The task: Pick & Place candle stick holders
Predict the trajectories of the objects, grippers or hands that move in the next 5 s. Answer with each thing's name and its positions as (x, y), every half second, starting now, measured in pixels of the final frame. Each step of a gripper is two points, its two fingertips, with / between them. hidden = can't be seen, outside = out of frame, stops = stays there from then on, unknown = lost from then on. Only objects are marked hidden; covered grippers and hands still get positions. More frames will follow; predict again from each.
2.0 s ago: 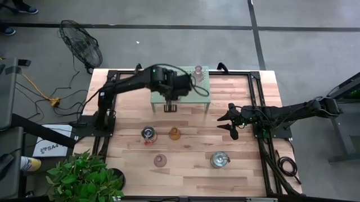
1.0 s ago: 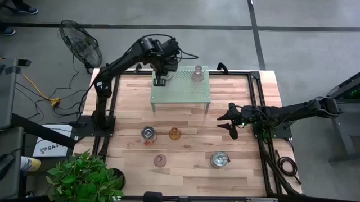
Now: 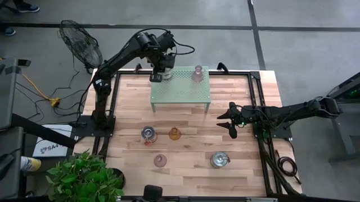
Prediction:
robot's left gripper: (164, 71)/(164, 71) (163, 72)/(163, 72) (163, 71)/(163, 72) (164, 65)/(164, 71) (165, 67)/(166, 75) (172, 83)/(173, 91) (172, 104)/(172, 113) (174, 124)/(173, 132) (175, 129)/(173, 136) (174, 130)/(173, 137) (174, 132)/(174, 134)

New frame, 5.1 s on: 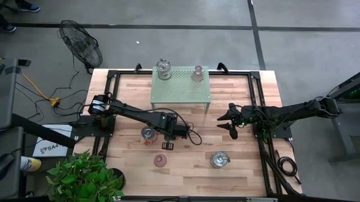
amber glass candle holder: (175, 134) (175, 133) (178, 132) (184, 130) (191, 119) (192, 103) (190, 91) (187, 84) stops
robot's left gripper: (174, 133)/(174, 134) (175, 133)/(175, 134) (179, 132)/(178, 132) (185, 129)/(185, 129) (189, 115)/(189, 115) (189, 96)/(189, 96) (188, 83)/(188, 84) (184, 80)/(184, 80) (183, 78)/(183, 78) (183, 80)/(184, 81) (184, 80)/(184, 82)

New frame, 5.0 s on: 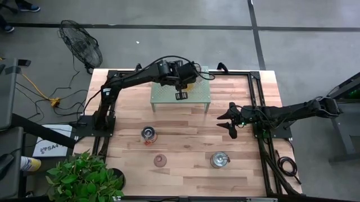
robot's left gripper: (184, 80)/(184, 82) (185, 79)/(186, 82) (186, 69)/(187, 76) (185, 70)/(187, 77) (183, 77)/(185, 84) (180, 82)/(183, 88) (175, 95)/(177, 101) (169, 105)/(172, 111) (170, 112)/(172, 118) stops
robot's right gripper: (216, 124)/(216, 119) (216, 125)/(217, 119) (216, 124)/(217, 119) (214, 120)/(214, 114) (206, 111)/(208, 101) (195, 100)/(200, 89) (186, 92)/(192, 82) (184, 88)/(189, 77) (180, 84)/(186, 75) (181, 82)/(186, 74) (181, 81)/(185, 74)

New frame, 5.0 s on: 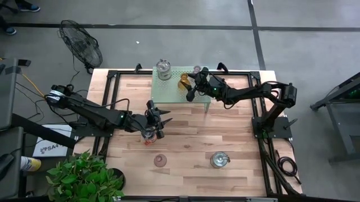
amber glass candle holder: (184, 82) (183, 82) (186, 84) (189, 86) (192, 87) (197, 87) (200, 86) stops
robot's right gripper: (181, 81)/(185, 74) (181, 80)/(184, 75) (182, 81)/(184, 76) (185, 84)/(188, 79) (191, 85)/(194, 81) (194, 85)/(197, 81) (199, 84)/(202, 80) (199, 83)/(202, 79) (199, 84)/(203, 78) (209, 90)/(214, 83) (220, 107)/(222, 99)

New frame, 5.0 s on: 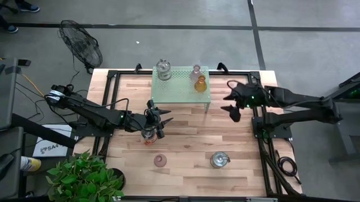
silver-topped glass candle holder: (219, 160) (219, 160) (219, 160) (219, 160) (219, 160) (218, 161) (218, 161) (218, 162) (206, 150) (193, 139) (187, 139)
robot's left gripper: (171, 112)/(173, 118) (172, 115)/(174, 121) (173, 118)/(174, 124) (172, 117)/(174, 123) (172, 117)/(174, 123) (172, 117)/(174, 123) (172, 117)/(174, 123) (173, 117)/(174, 123) (174, 121)/(175, 128) (179, 130)/(178, 137) (178, 135)/(176, 140)
robot's right gripper: (220, 107)/(222, 99) (224, 130)/(224, 121) (224, 149)/(224, 139) (224, 150)/(225, 142) (223, 154)/(224, 148) (223, 155)/(224, 150) (222, 154)/(222, 153) (220, 152)/(220, 152) (211, 142)/(211, 142) (194, 131)/(194, 131) (186, 129)/(186, 129)

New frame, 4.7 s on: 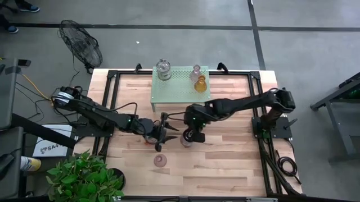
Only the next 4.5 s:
silver-topped glass candle holder: (188, 139) (186, 139) (185, 139) (184, 138) (184, 137) (183, 136) (185, 132) (181, 124) (177, 108) (173, 87)
robot's left gripper: (179, 132)/(177, 138) (179, 135)/(177, 140) (179, 133)/(176, 138) (183, 137)/(179, 141) (181, 141)/(180, 141) (181, 141)/(181, 141) (180, 137)/(180, 137) (178, 132)/(178, 132) (174, 116)/(174, 116) (173, 95)/(173, 95)
robot's right gripper: (189, 129)/(189, 129) (185, 129)/(185, 129) (184, 129)/(184, 129) (184, 129)/(184, 129) (183, 129)/(183, 129) (183, 130)/(183, 130) (194, 126)/(194, 126) (205, 134)/(205, 133) (210, 143)/(210, 142) (211, 145)/(211, 145)

